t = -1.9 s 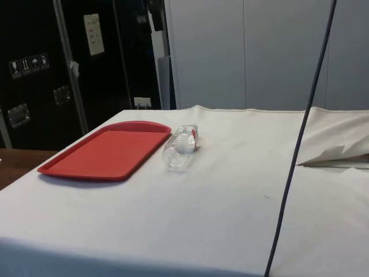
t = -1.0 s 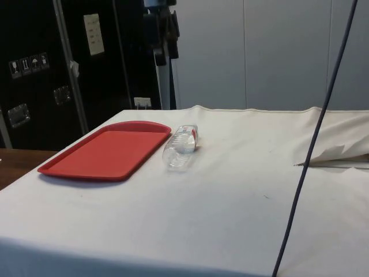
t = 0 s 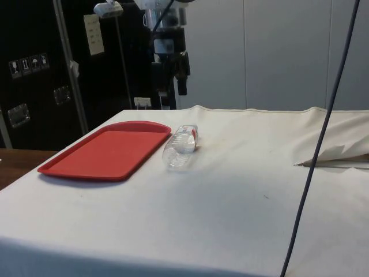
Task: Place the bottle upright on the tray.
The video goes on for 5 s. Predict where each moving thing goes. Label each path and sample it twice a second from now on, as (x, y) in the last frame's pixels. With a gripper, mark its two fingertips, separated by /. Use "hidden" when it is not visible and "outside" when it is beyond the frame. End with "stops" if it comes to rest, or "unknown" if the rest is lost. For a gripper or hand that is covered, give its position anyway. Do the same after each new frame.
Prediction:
black two-finger gripper: (165, 105)/(183, 95) (163, 111)/(182, 100) (162, 116)/(183, 105) (159, 116)/(184, 105) (156, 115)/(182, 105) (154, 114)/(183, 105) (154, 116)/(185, 107) (154, 116)/(187, 108) (155, 116)/(188, 108) (156, 115)/(190, 108) (158, 114)/(192, 108)

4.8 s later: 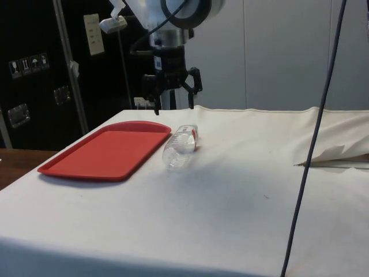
black two-finger gripper: (157, 115)/(191, 109) (159, 112)/(193, 107) (161, 111)/(195, 106) (162, 112)/(197, 108) (164, 115)/(198, 111) (165, 116)/(200, 113) (167, 116)/(200, 115) (168, 115)/(202, 114) (171, 113)/(204, 113) (173, 113)/(206, 114) (174, 115)/(206, 116)

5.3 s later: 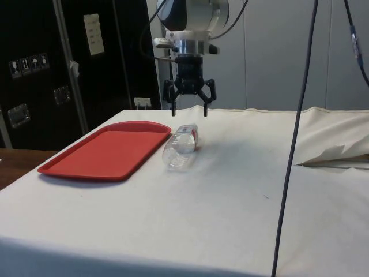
black two-finger gripper: (174, 115)/(205, 116) (174, 117)/(205, 118) (174, 119)/(205, 119) (174, 121)/(205, 121) (174, 122)/(205, 123) (173, 125)/(204, 126) (172, 129)/(203, 130) (170, 133)/(201, 134) (170, 135)/(201, 137) (170, 137)/(201, 138) (169, 139)/(200, 140)

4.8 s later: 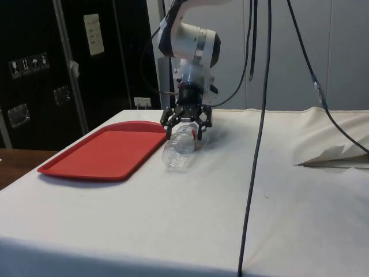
clear plastic bottle: (182, 144) (182, 144) (181, 143) (179, 141) (173, 136) (163, 126) (152, 119) (143, 115) (137, 115) (132, 118) (127, 117)
black two-finger gripper: (168, 138)/(199, 140) (170, 139)/(201, 141) (174, 140)/(196, 142) (175, 140)/(192, 141) (169, 134)/(185, 135) (159, 123)/(174, 125) (149, 116)/(164, 118) (140, 111)/(155, 113) (134, 111)/(149, 113) (128, 113)/(143, 116) (123, 111)/(138, 113)

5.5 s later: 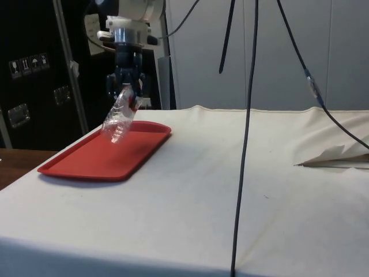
clear plastic bottle: (123, 112) (119, 106) (121, 107) (121, 107) (122, 105) (123, 103) (121, 102) (118, 103) (116, 103) (115, 106) (113, 109)
black two-finger gripper: (118, 105)/(133, 107) (115, 98)/(129, 100) (115, 99)/(129, 99) (115, 100)/(129, 99) (115, 97)/(128, 98) (115, 95)/(128, 96) (113, 95)/(126, 96) (111, 95)/(124, 97) (108, 95)/(121, 98) (107, 97)/(119, 101) (106, 100)/(118, 104)

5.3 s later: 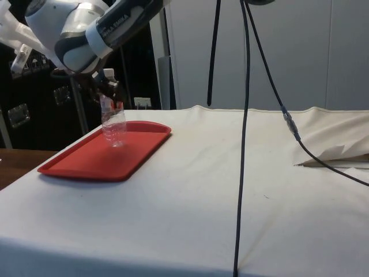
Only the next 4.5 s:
black two-finger gripper: (105, 102)/(116, 106) (105, 102)/(117, 106) (105, 102)/(117, 106) (105, 103)/(118, 107) (105, 104)/(118, 109) (100, 106)/(126, 107) (98, 105)/(126, 105) (97, 105)/(125, 103) (93, 100)/(122, 97) (92, 96)/(121, 93)

